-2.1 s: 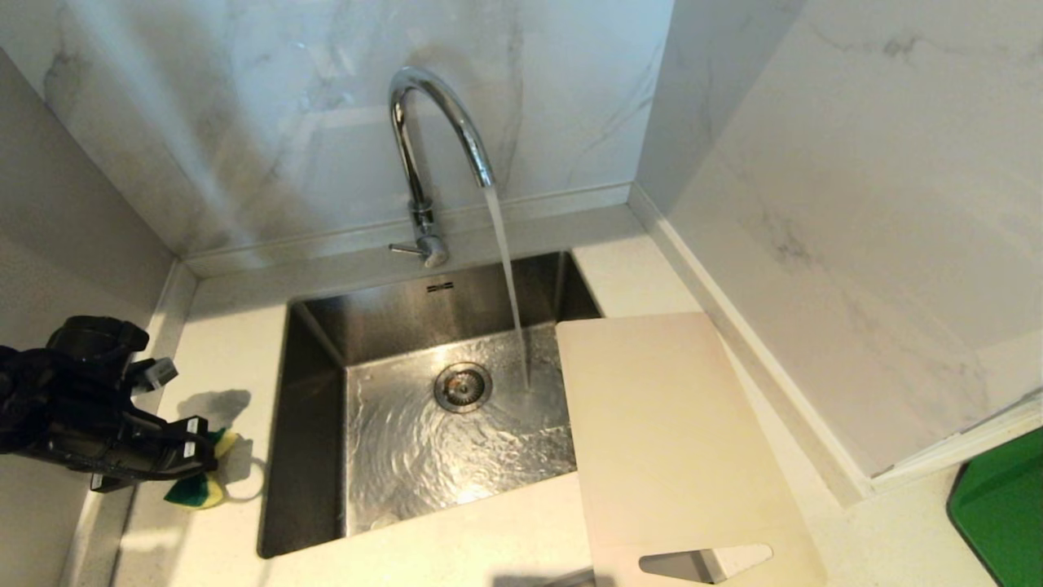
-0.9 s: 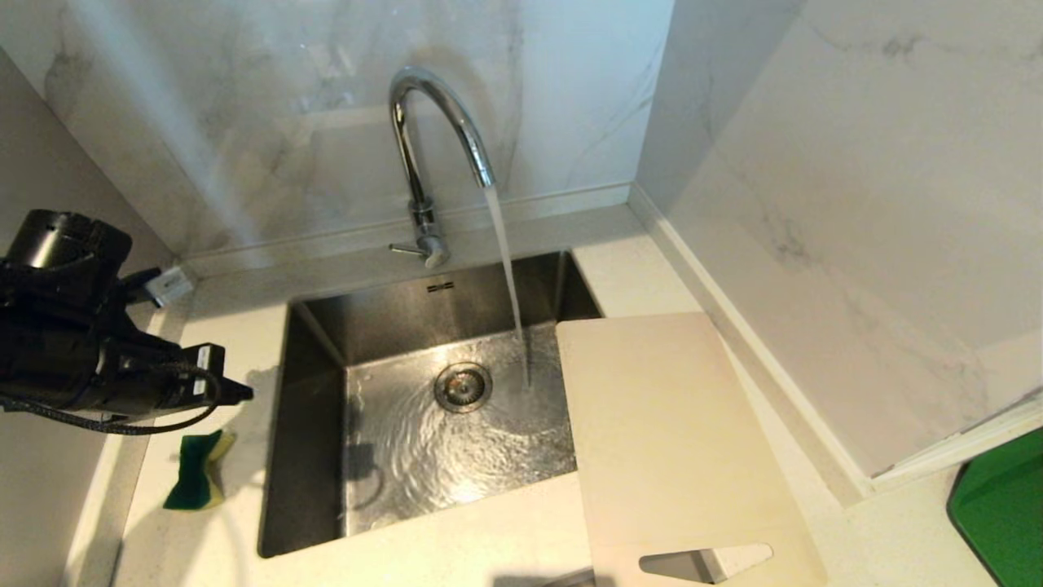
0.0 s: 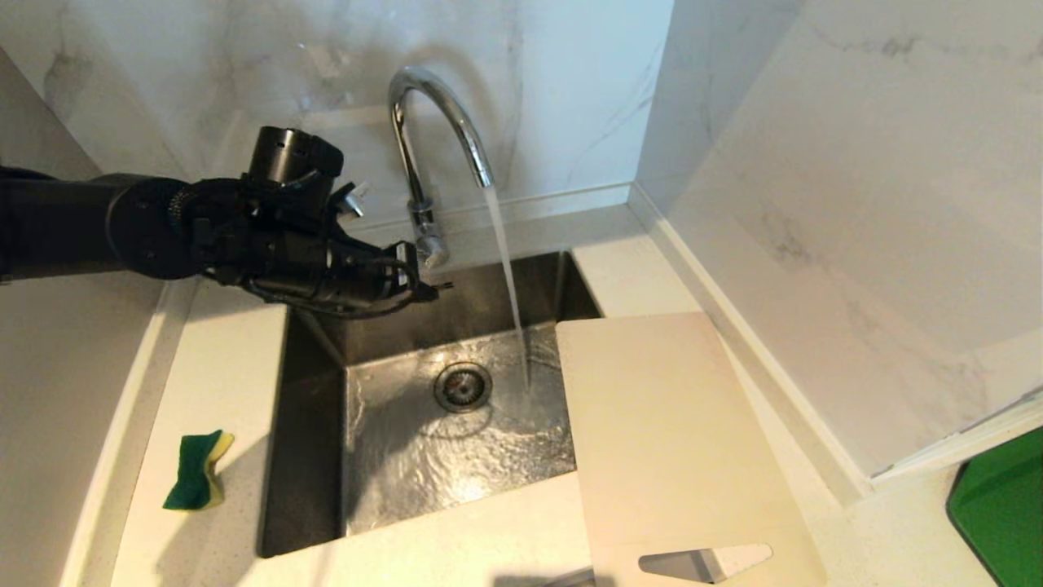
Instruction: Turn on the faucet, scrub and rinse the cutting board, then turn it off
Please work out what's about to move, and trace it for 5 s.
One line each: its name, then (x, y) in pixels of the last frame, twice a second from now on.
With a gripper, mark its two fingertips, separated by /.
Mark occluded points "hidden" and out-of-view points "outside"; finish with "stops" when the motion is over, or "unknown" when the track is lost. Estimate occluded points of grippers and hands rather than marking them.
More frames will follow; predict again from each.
robot's left gripper: (428, 298)/(429, 298) (418, 250)/(419, 249) (422, 247)/(423, 246) (424, 258)/(425, 258) (420, 248)/(420, 247) (422, 258)/(423, 257) (425, 262)/(425, 262) (414, 249)/(414, 248) (411, 247)/(411, 246) (403, 241)/(403, 240) (396, 239)/(396, 238)

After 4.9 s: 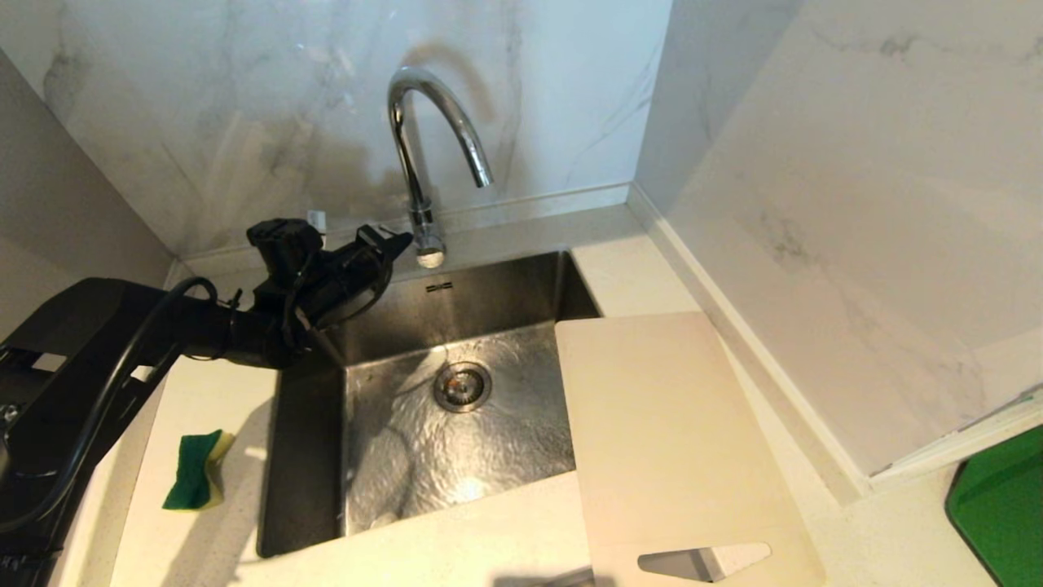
robot's left gripper: (396, 239)/(396, 238) (397, 236)/(398, 235) (391, 226)/(391, 225) (334, 254)/(334, 254) (245, 277)/(246, 277) (172, 317)/(174, 317) (139, 402)/(140, 402) (126, 493)/(128, 493) (97, 532)/(99, 532) (73, 549)/(75, 549) (52, 574)/(54, 575)

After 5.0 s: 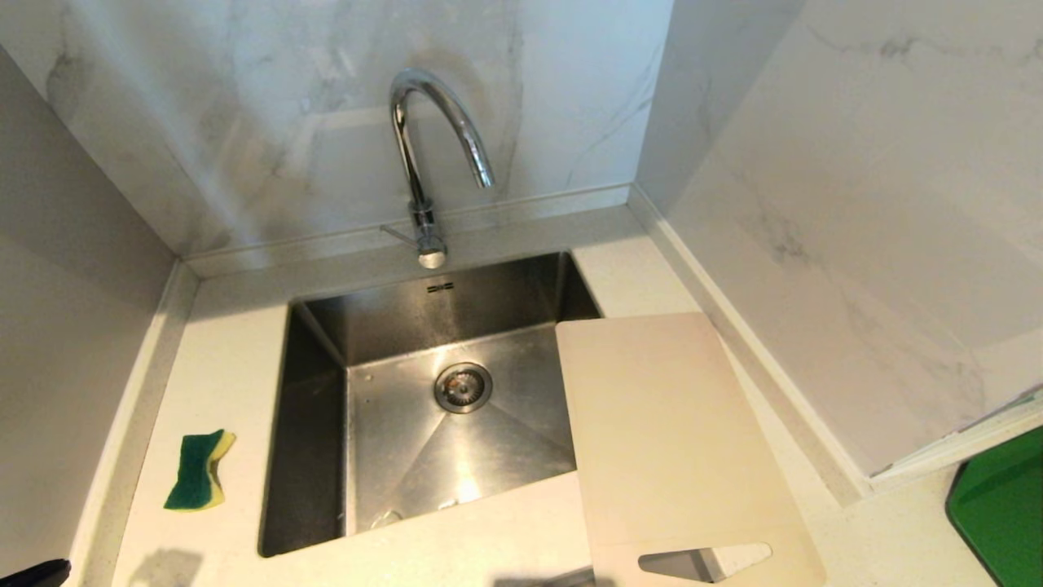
robot's left gripper: (52, 574)/(54, 575) outside outside outside outside outside stops

